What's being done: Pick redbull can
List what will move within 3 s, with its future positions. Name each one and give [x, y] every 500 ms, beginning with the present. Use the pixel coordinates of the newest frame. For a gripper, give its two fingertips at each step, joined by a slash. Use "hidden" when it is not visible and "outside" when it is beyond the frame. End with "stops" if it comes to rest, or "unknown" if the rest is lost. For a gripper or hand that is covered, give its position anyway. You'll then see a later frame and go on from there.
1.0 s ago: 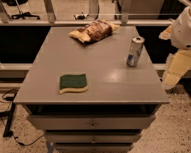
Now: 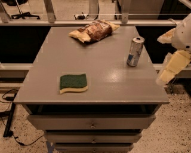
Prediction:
silver and blue Red Bull can: [135, 51] [135, 51] [135, 51] [135, 51] [135, 51] [133, 51] [131, 45]
robot gripper: [160, 82]/[158, 40] [152, 77]/[156, 41] [147, 74]/[156, 43] [140, 69]/[149, 44] [134, 62]/[141, 43] [130, 54]/[134, 45] [129, 45]/[132, 39]

